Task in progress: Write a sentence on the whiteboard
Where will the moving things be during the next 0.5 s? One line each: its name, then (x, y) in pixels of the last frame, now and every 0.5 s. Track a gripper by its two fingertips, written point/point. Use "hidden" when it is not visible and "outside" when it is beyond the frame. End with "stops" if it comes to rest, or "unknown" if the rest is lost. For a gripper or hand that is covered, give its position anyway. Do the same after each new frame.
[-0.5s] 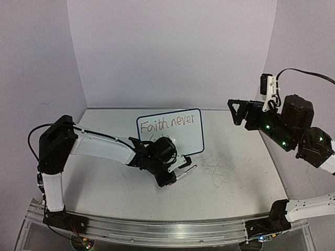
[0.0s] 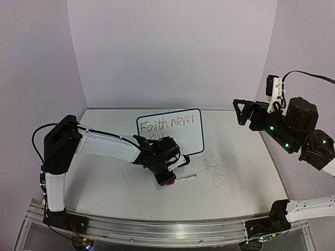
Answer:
left gripper: (174, 183)/(172, 179) (125, 88)/(108, 86)
right gripper: (234, 102)/(235, 100) (251, 80)/(252, 78)

